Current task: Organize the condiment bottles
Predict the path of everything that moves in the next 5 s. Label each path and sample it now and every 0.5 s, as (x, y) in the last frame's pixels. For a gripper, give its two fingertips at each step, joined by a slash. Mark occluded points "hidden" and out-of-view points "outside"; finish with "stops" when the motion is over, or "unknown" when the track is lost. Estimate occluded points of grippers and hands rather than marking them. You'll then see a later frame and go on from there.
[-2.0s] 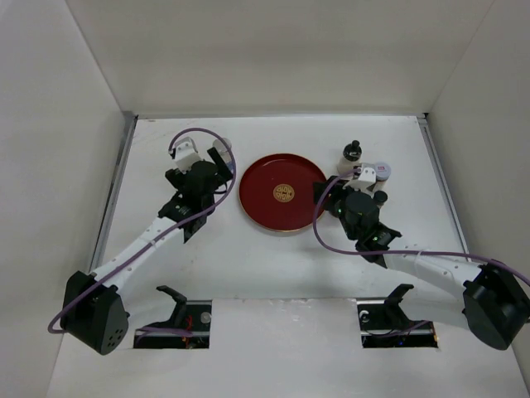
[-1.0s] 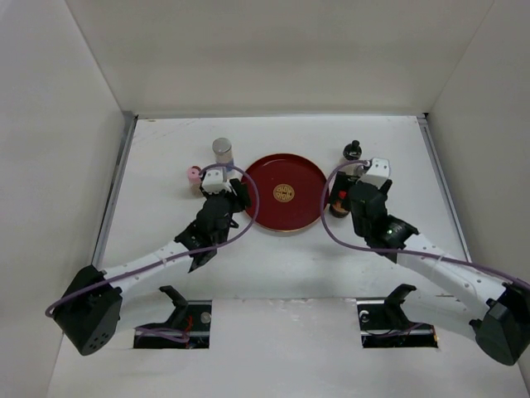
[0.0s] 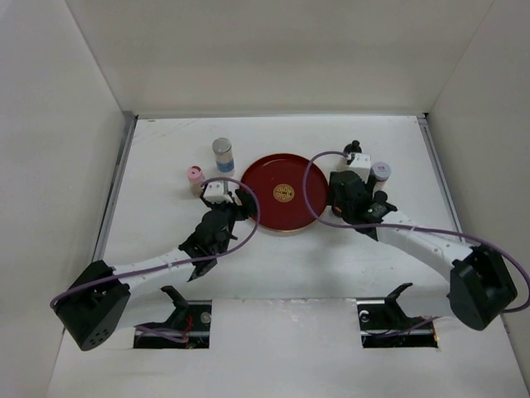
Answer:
red-lidded sauce jar: (340, 201) (294, 163) (280, 158) stops
grey-topped salt grinder: hidden (359, 183) (359, 183) (359, 183) (359, 183) (359, 183) (339, 176) (305, 164) stops
robot's left gripper: (230, 191)/(251, 190) (209, 191)/(229, 186) (208, 192)/(228, 187) (209, 193)/(229, 188) stops
robot's right gripper: (335, 191)/(357, 193) (288, 155)/(310, 153) (271, 153)/(291, 150) (280, 143)/(307, 140) (350, 156)/(378, 164) (353, 168)/(376, 173) (334, 160)/(355, 163) (295, 152)/(314, 152) (295, 152)/(315, 151) (307, 142)/(334, 143) (341, 146)/(367, 151)

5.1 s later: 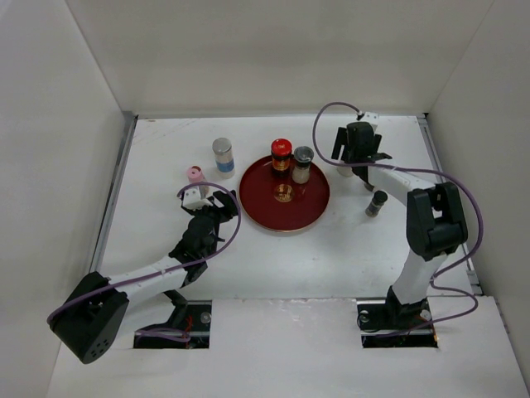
white bottle with black cap: (349, 158) (339, 164) (318, 177) (302, 184) (293, 183) stops
dark jar with white lid: (378, 176) (378, 176) (378, 176) (378, 176) (378, 176) hidden (378, 176) (377, 175) (358, 176) (327, 182) (318, 186)
robot's right gripper: (339, 150)/(362, 155) (338, 158)/(356, 161) (313, 171)/(331, 172) (295, 182)/(313, 180) (284, 177)/(309, 174) (362, 154)/(377, 160) (370, 164)/(395, 174) (373, 162)/(390, 170) (348, 146)/(366, 152) (310, 172)/(328, 173) (306, 171)/(329, 173)

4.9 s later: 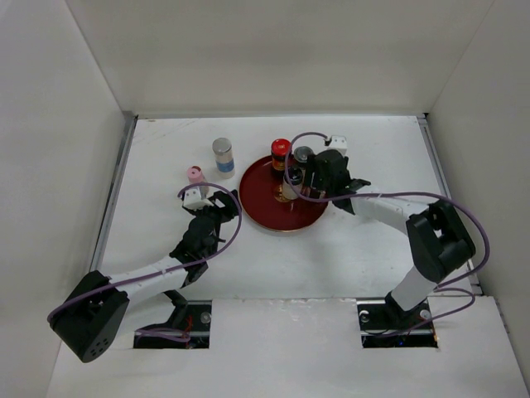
small black-capped spice bottle: hidden hidden (375, 204) (366, 205) (322, 208) (305, 207) stops
blue-labelled shaker with silver lid: (224, 158) (224, 158) (224, 158) (224, 158) (224, 158) (224, 158) (224, 158) (224, 158) hidden hidden (263, 164)
robot's left gripper: (214, 195)/(233, 190) (214, 195)/(233, 190) (214, 195)/(233, 190) (215, 195)/(234, 190) (215, 195)/(234, 190) (212, 196)/(232, 191) (206, 181)/(231, 172) (204, 154)/(232, 146) (209, 148)/(233, 144) (214, 151)/(231, 149) (246, 149)/(264, 149)
robot's right gripper: (308, 174)/(328, 176) (348, 163)/(372, 172) (370, 187)/(394, 199) (373, 191)/(385, 197) (323, 197)/(336, 199) (297, 199)/(310, 197) (291, 199)/(318, 195) (310, 189)/(318, 189) (301, 190)/(325, 189) (301, 190)/(324, 189) (303, 191)/(329, 190)

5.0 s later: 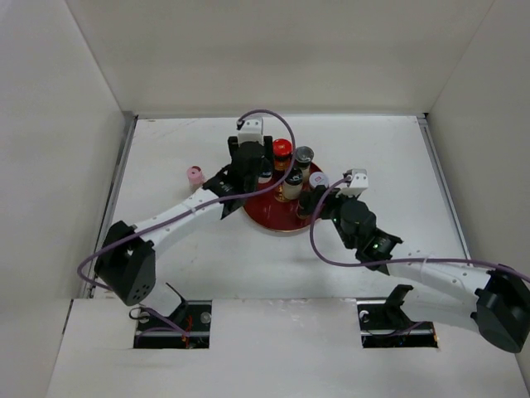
pink-capped spice bottle: (197, 182) (197, 182) (197, 182) hidden hidden hidden hidden (258, 205) stops
robot's left gripper: (247, 151)/(265, 151) (252, 162)/(269, 163) (234, 161)/(263, 161) (182, 175)/(210, 166) (185, 180)/(202, 174) (192, 174)/(205, 170) (235, 180)/(250, 179) (250, 195)/(265, 196) (226, 174)/(258, 170) (174, 198)/(198, 180) (180, 197)/(204, 180)
robot's right gripper: (304, 190)/(330, 190) (307, 188)/(333, 189) (307, 188)/(332, 189) (306, 190)/(331, 190) (305, 191)/(330, 191) (303, 192)/(328, 192) (303, 192)/(328, 192) (304, 191)/(329, 191) (311, 189)/(324, 190) (324, 184)/(329, 185) (351, 173)/(372, 183)

